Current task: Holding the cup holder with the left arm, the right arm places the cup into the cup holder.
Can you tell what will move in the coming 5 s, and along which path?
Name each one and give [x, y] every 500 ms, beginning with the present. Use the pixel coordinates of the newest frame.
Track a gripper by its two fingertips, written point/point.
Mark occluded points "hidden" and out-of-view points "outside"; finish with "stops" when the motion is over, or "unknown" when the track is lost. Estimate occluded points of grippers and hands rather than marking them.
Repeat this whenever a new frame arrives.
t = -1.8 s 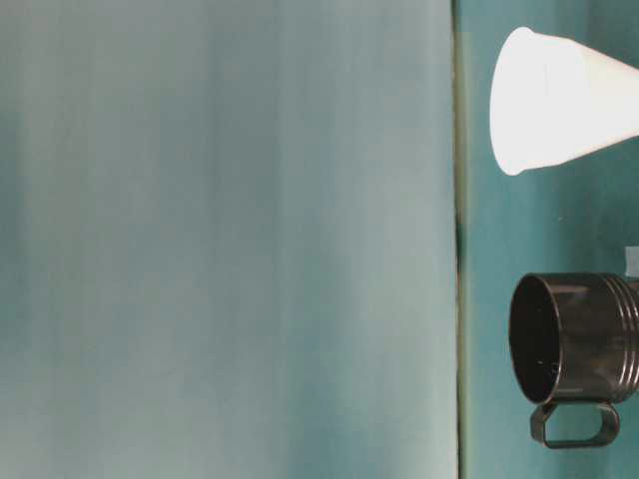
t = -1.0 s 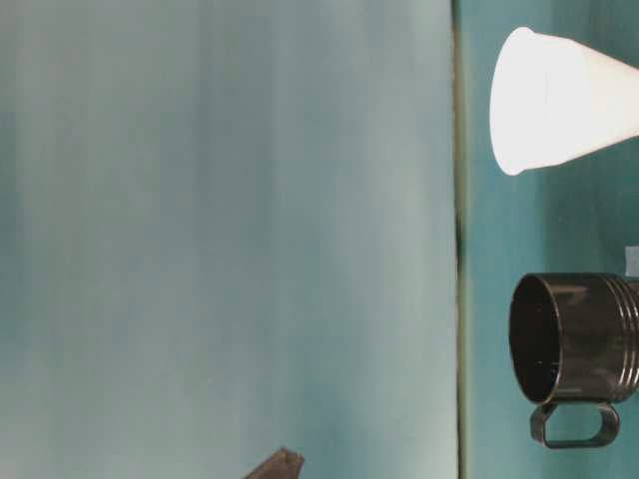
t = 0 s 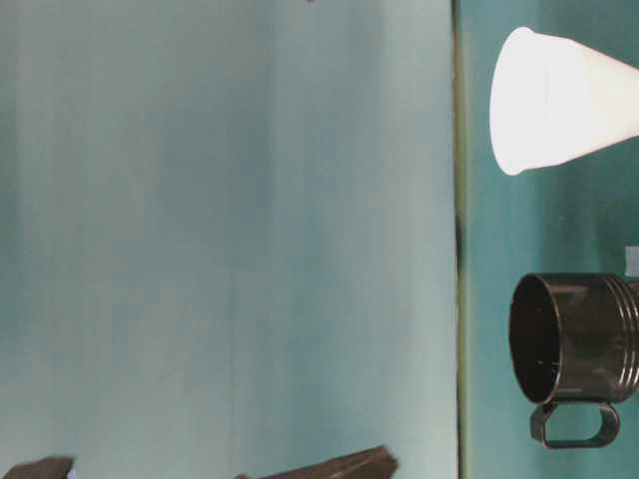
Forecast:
robot's left gripper: [354, 453]/[355, 455] [414, 454]/[415, 456] [428, 456]/[429, 458] [427, 445]/[429, 447] [414, 403]/[457, 442] [461, 395]/[511, 428] [511, 408]/[566, 437] [543, 415]/[603, 442] [555, 410]/[617, 436] [562, 405]/[625, 430] [565, 408]/[629, 433]
robot's right gripper: outside [354, 41]/[354, 41] [401, 65]/[401, 65] [414, 64]/[412, 63] [426, 83]/[408, 74] [453, 100]/[431, 85] [469, 103]/[445, 86] [507, 108]/[475, 90] [548, 115]/[509, 95] [556, 118]/[515, 98] [555, 118]/[515, 98]

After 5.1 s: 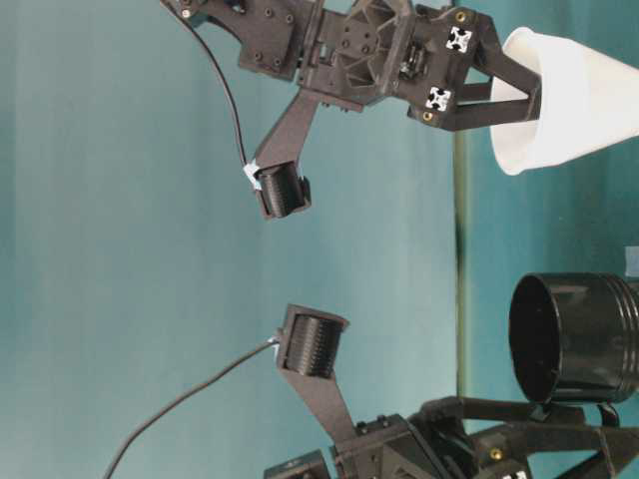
white cup: [567, 102] [567, 102] [566, 102] [562, 103] [554, 105] [523, 110] [488, 111] [446, 107] [401, 105] [326, 135] [299, 158]
black cup holder with handle: [583, 344] [583, 344] [582, 343] [580, 336] [579, 334] [576, 324] [569, 306] [555, 280] [526, 263] [489, 233] [458, 208]
robot's left gripper: [564, 406]/[627, 431] [562, 398]/[625, 422] [568, 397]/[608, 411] [574, 392]/[593, 399] [575, 393]/[594, 399] [548, 382]/[566, 388] [545, 370]/[559, 375] [520, 340]/[534, 344] [481, 324]/[493, 327] [450, 301]/[460, 303] [419, 273]/[428, 274]
robot's right gripper: [553, 120]/[514, 100] [553, 120]/[514, 99] [554, 117]/[518, 99] [529, 118]/[528, 117] [530, 118]/[529, 117] [496, 126]/[496, 125] [460, 122]/[460, 121] [422, 113]/[422, 112] [378, 113]/[379, 111] [307, 139]/[307, 138] [280, 162]/[281, 161]

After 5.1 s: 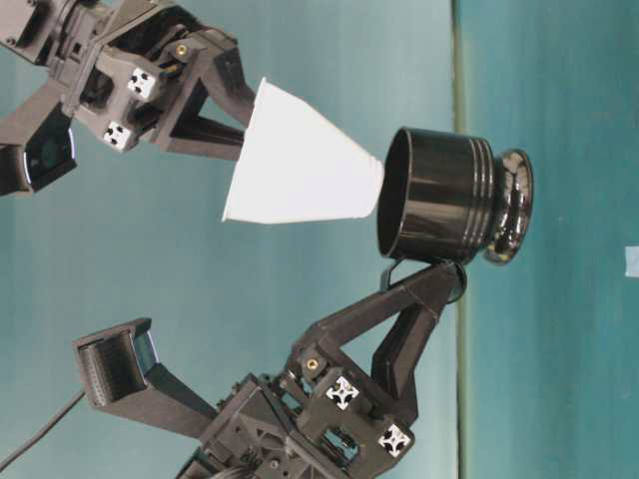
white cup: [297, 162] [306, 163] [343, 168] [371, 170] [375, 170] [376, 167] [387, 166] [445, 157] [503, 151] [551, 171] [555, 190]
black cup holder with handle: [451, 203] [447, 199] [438, 192] [437, 190] [438, 188] [430, 179] [441, 175] [513, 167] [573, 164] [617, 184] [621, 191]
robot's left gripper: [416, 271]/[425, 271] [410, 266]/[418, 266] [401, 259]/[409, 259] [398, 257]/[406, 256] [395, 254]/[403, 254] [396, 253]/[404, 253] [386, 245]/[394, 244] [468, 245]/[479, 245] [529, 239]/[543, 239] [570, 262]/[586, 263] [583, 269]/[600, 270]
robot's right gripper: [283, 162]/[284, 160] [287, 162]/[288, 161] [326, 172]/[327, 170] [353, 170]/[353, 169] [355, 171]/[355, 169] [351, 187]/[362, 151] [324, 195]/[341, 157] [297, 184]/[319, 149] [310, 174]/[330, 140] [315, 172]/[337, 134] [311, 178]/[333, 140]

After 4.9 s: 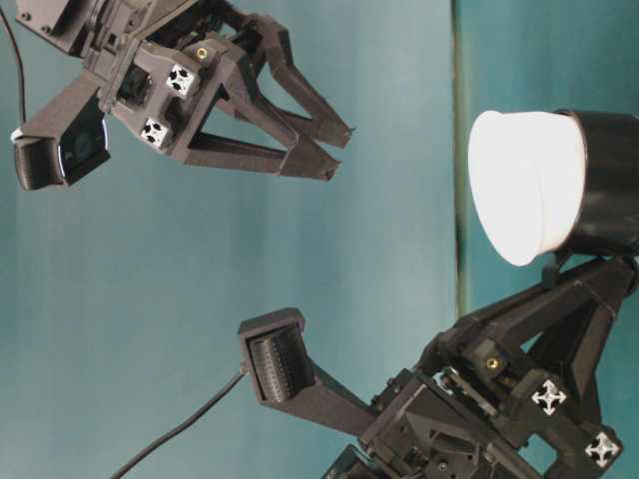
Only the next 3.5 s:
white cup: [556, 185] [548, 210] [549, 208] [569, 195] stops
black cup holder with handle: [622, 189] [615, 203] [615, 202] [629, 200] stops
robot's left gripper: [581, 266]/[598, 267] [611, 294]/[628, 296] [599, 284]/[620, 285] [570, 277]/[632, 280] [559, 278]/[619, 280] [504, 289]/[555, 294] [478, 308]/[523, 318] [478, 309]/[523, 320]
robot's right gripper: [311, 177]/[333, 140] [313, 181]/[336, 144] [325, 180]/[345, 143] [334, 173]/[353, 137] [336, 171]/[355, 136] [336, 172]/[354, 136] [339, 169]/[358, 135] [338, 165]/[356, 132]

